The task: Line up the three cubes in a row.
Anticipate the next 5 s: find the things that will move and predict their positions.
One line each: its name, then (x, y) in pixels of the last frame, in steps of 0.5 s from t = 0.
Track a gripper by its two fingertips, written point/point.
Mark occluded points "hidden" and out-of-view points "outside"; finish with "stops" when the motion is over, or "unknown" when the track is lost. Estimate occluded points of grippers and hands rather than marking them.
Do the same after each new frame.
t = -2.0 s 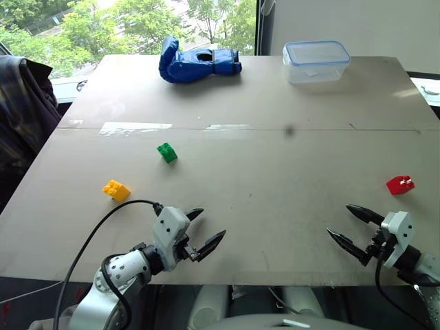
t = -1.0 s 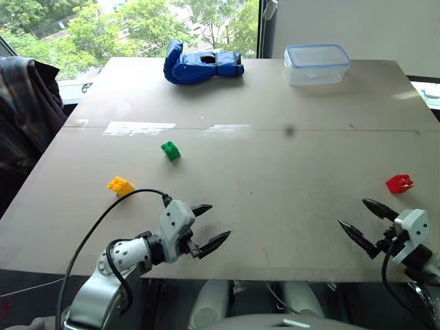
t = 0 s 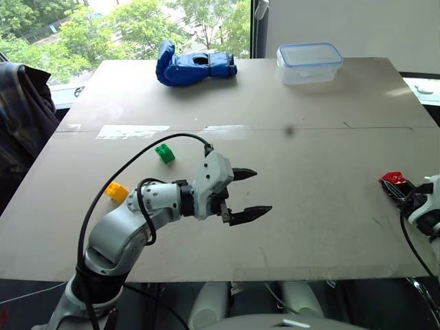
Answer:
red cube: (393, 181) (347, 180) (322, 179) stops
green cube: (164, 154) (164, 154) (164, 154) (164, 154) (165, 154) (166, 153) hidden hidden hidden (247, 170) (266, 176)
left gripper: (258, 173)/(273, 207) (246, 181)/(259, 214) (239, 179)/(249, 215) (240, 180)/(249, 217) (214, 171)/(230, 196) (154, 147)/(184, 145) (151, 151)/(180, 149) (153, 153)/(179, 148) (162, 155)/(177, 153) (243, 169)/(252, 179) (263, 171)/(268, 185)
right gripper: (399, 178)/(379, 179) (352, 177)/(334, 179) (328, 176)/(310, 178) (331, 174)/(308, 176) (325, 170)/(298, 179) (299, 159)/(278, 183) (286, 155)/(266, 181) (285, 153)/(265, 179) (286, 154)/(266, 179) (314, 156)/(293, 179) (338, 181)/(315, 201)

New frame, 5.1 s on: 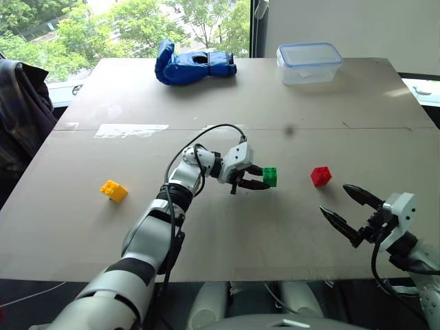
green cube: (269, 177) (274, 181) (276, 181) (276, 183) (276, 183) (276, 183) (278, 183) stops
yellow cube: (114, 190) (114, 190) (114, 190) (114, 190) (114, 190) (114, 190) (117, 189) (120, 187) (120, 187) hidden (124, 186)
left gripper: (267, 172)/(271, 186) (270, 176)/(274, 190) (273, 176)/(277, 190) (274, 173)/(278, 196) (274, 173)/(280, 195) (237, 158)/(249, 176) (155, 169)/(183, 174) (90, 202)/(127, 192) (103, 193)/(132, 183) (110, 187)/(135, 176) (115, 186)/(139, 176)
right gripper: (342, 186)/(320, 206) (346, 186)/(322, 206) (344, 184)/(321, 204) (345, 184)/(321, 204) (344, 183)/(320, 204) (330, 178)/(309, 202) (297, 167)/(282, 197) (263, 160)/(253, 194) (257, 160)/(247, 194) stops

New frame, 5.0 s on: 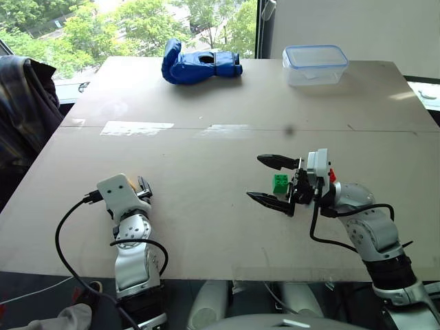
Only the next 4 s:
yellow cube: (124, 186) (169, 175) (219, 167) (235, 179) (234, 181) stops
left gripper: (115, 186)/(139, 176) (164, 174)/(182, 173) (216, 166)/(228, 174) (233, 174)/(242, 189) (233, 177)/(241, 191) (237, 174)/(241, 194) (236, 172)/(238, 198) (217, 176)/(220, 204) (194, 204)/(210, 228)
right gripper: (256, 157)/(246, 192) (272, 158)/(259, 190) (289, 160)/(274, 188) (299, 164)/(282, 192) (311, 171)/(296, 200) (311, 172)/(296, 200) (313, 174)/(298, 203) (320, 184)/(305, 212) (331, 210)/(316, 236)

